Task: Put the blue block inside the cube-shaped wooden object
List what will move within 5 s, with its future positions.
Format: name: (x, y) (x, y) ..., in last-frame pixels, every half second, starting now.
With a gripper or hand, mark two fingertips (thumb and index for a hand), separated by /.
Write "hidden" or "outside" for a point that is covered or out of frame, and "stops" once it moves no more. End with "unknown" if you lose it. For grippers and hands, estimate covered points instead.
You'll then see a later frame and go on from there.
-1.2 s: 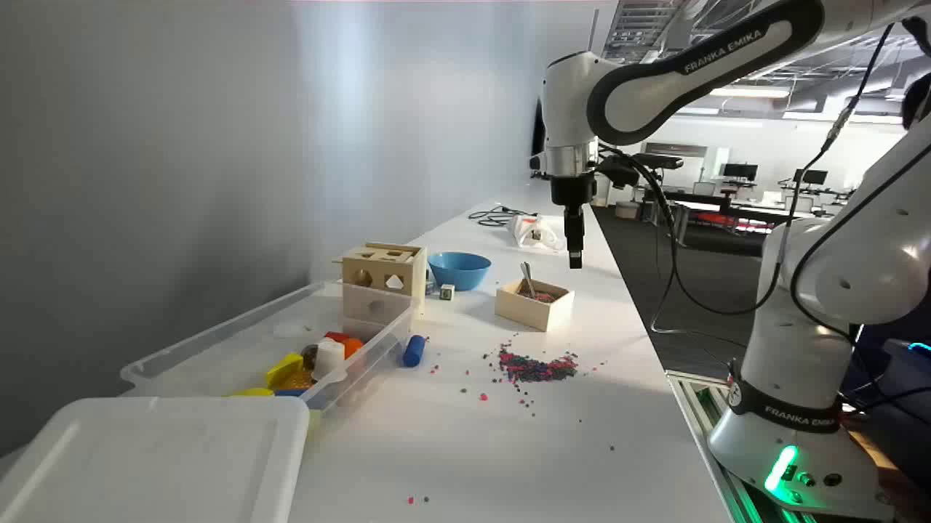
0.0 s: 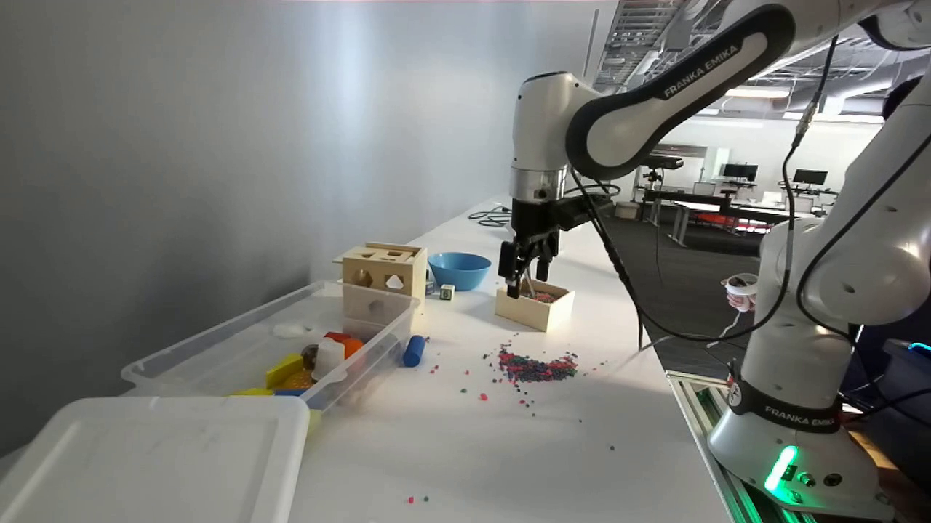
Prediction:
blue cylindrical block: (415, 350) (415, 350) (415, 350) (415, 350) (415, 350) (415, 350) (415, 351) (417, 348) (418, 302) (413, 224) (410, 212)
human hand: (738, 283)/(729, 289) (749, 285)/(741, 291) (759, 287)/(752, 294) (755, 290)/(748, 298) (746, 296)/(737, 303) (745, 300)/(734, 308) (744, 299)/(734, 306) (746, 293)/(738, 299) outside (758, 263)/(751, 270) (747, 275)/(737, 282)
gripper: (540, 279)/(514, 295) (523, 283)/(489, 293) (512, 303)/(469, 304) (488, 333)/(442, 320) (475, 347)/(430, 332) (459, 350)/(414, 335) (447, 355)/(405, 340) (430, 351)/(411, 344) (426, 297)/(411, 291) (419, 222)/(405, 214) (409, 182)/(395, 176)

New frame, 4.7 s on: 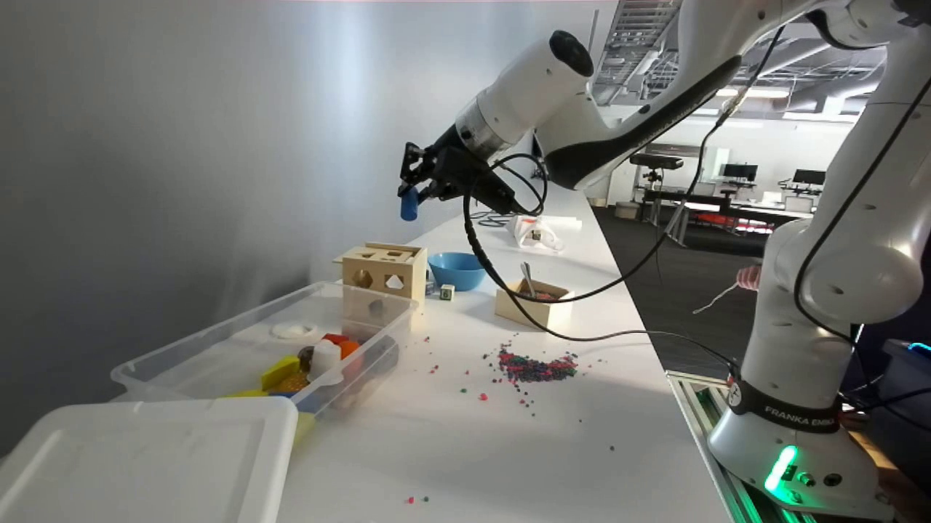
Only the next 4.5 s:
blue cylindrical block: (409, 203) (411, 219) (412, 230) (408, 236) (400, 241) (396, 244) (386, 245) (379, 247) stops
human hand: (751, 270)/(740, 278) (743, 279)/(733, 287) (733, 289)/(723, 296) (717, 291)/(706, 299) (729, 282)/(719, 291) stops
gripper: (414, 201)/(400, 193) (411, 188)/(397, 184) (418, 221)/(404, 219) (412, 227)/(398, 225) (403, 233)/(388, 232) (402, 235)/(388, 233) (391, 238)/(376, 236) stops

